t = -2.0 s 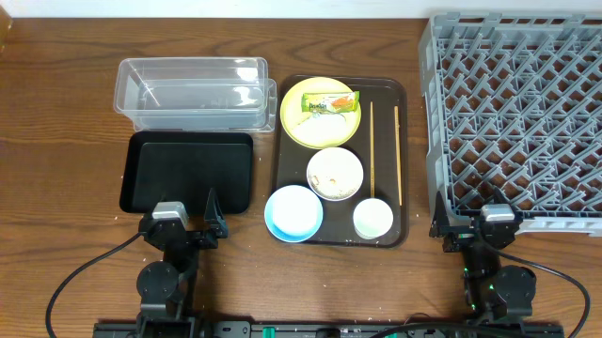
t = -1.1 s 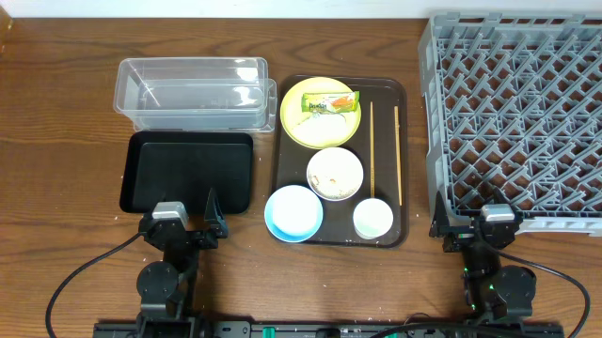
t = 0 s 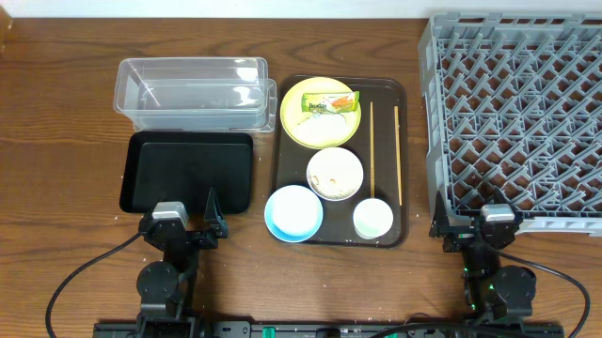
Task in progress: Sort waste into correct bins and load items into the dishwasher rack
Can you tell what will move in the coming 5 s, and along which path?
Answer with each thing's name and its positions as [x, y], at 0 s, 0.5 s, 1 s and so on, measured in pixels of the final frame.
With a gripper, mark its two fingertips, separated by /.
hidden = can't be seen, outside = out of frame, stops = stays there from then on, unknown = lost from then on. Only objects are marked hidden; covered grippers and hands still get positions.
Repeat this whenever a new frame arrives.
white crumpled napkin: [319, 126] [319, 126] [319, 126] [319, 126] [319, 126] [319, 126] [319, 126] [319, 125] [308, 111] [256, 70] [213, 115]
robot's left gripper: [166, 194]/[212, 192] [166, 194]/[212, 192] [166, 194]/[212, 192] [155, 175]/[207, 178] [180, 100]/[231, 109] [282, 67]/[322, 83] [312, 103]/[344, 120] [321, 122]/[331, 127] [319, 108]/[320, 108] [233, 72]/[243, 78] [226, 76]/[255, 95]
robot's right gripper: [439, 194]/[492, 190] [439, 194]/[491, 190] [444, 187]/[499, 181] [450, 179]/[509, 171] [436, 137]/[492, 122] [424, 139]/[473, 127] [422, 148]/[469, 137] stops

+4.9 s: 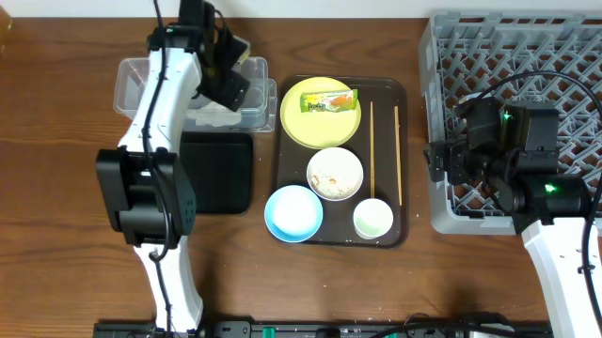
green and orange snack wrapper: [329, 100] [329, 100] [330, 100] [330, 100] [323, 87] [244, 54] [208, 91] hidden [201, 99] stops
robot's left gripper: [213, 83]/[242, 100] [306, 64]/[329, 93] [309, 86]/[330, 112] [317, 106]/[328, 119] [320, 105]/[321, 105] [228, 75]/[229, 76] [190, 84]/[214, 106] [210, 85]/[249, 99] [313, 156]/[342, 165] [341, 191]/[369, 199] [355, 208]/[356, 208]

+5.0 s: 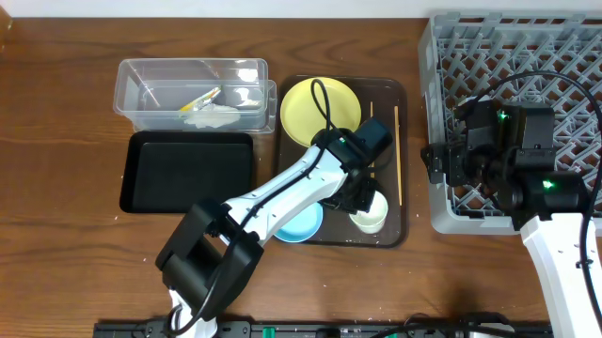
white cup: [369, 212] [350, 176] [343, 141] [344, 137] [344, 134] [431, 139] [495, 174] [484, 192] [475, 194] [468, 195] [468, 195]
robot's left gripper: [355, 208]/[356, 208] [330, 173]/[331, 173] [326, 143]/[326, 143] [329, 140]/[329, 140] [327, 139]/[331, 136] [275, 129]/[291, 128] [266, 131]/[284, 130] [266, 133]/[283, 132] [286, 140]/[306, 145] [351, 170]/[369, 183] [360, 184]/[370, 190]
robot's right gripper: [423, 152]/[465, 144] [397, 142]/[432, 129] [366, 150]/[379, 122] [352, 157]/[357, 133] [353, 152]/[357, 132] [438, 146]/[456, 152] [491, 177]/[519, 187] [478, 188]/[504, 197] [461, 174]/[504, 188] [480, 144]/[526, 160] [480, 146]/[526, 162]

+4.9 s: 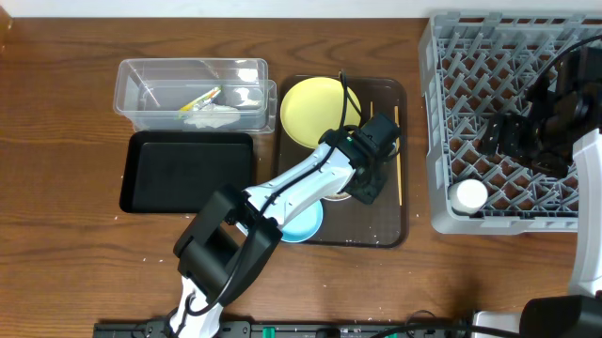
pale pink bowl: [335, 174] [334, 172] [268, 164] [208, 157] [191, 152] [189, 151] [190, 151] [193, 149] [274, 150] [315, 162] [341, 176]
leftover rice: hidden hidden hidden [199, 167] [182, 179] [185, 186] stops
robot's left gripper: [360, 184]/[372, 192] [360, 185]/[361, 186] [296, 144]/[298, 144] [218, 145]/[218, 144] [182, 139]/[182, 138] [176, 136]/[175, 135] [175, 136]/[174, 135] [175, 133]/[175, 132] [283, 131]/[283, 130] [362, 177]/[363, 178] [364, 190]/[372, 196]

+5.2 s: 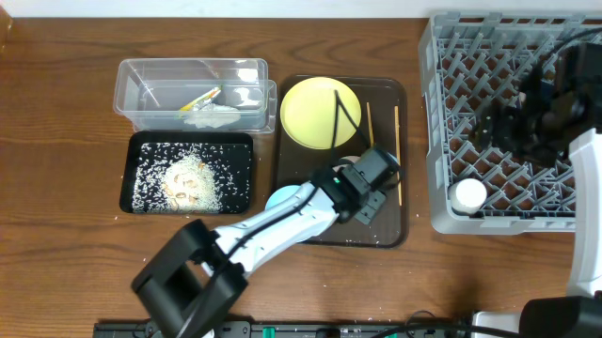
pale pink bowl: [352, 182] [352, 182] [352, 182] [354, 176] [487, 18] [494, 16] [484, 28] [467, 53] [458, 70] stops
robot's left gripper: [359, 188]/[375, 201] [265, 136]/[290, 139] [234, 134]/[261, 134] [219, 133]/[252, 130] [213, 135]/[258, 131] stops
robot's right gripper: [469, 135]/[511, 148] [380, 127]/[415, 124] [368, 172]/[381, 170] [381, 174]/[381, 174] [533, 25]/[533, 25] [526, 4]/[526, 4] [486, 36]/[486, 36] [463, 49]/[480, 46] [412, 51]/[448, 43] [330, 117]/[367, 111] [304, 199]/[325, 197]

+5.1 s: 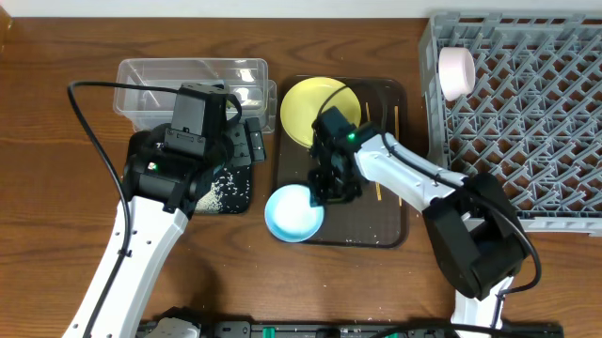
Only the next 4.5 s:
light blue bowl: [294, 213] [354, 164] [468, 92] [505, 93] [499, 100] hidden hidden hidden [461, 133] [461, 133]
yellow plate: [321, 113] [321, 113] [321, 113] [321, 113] [321, 113] [321, 113] [321, 113] [321, 113] [320, 116] [320, 131]
robot's right gripper: [312, 206]/[324, 205] [376, 157]/[376, 157] [518, 97]/[518, 97] [517, 98]/[517, 98] [512, 102]/[512, 102] [473, 118]/[500, 115] [412, 93]/[462, 96] [352, 106]/[376, 110] [353, 134]/[366, 137] [358, 139]/[358, 139]

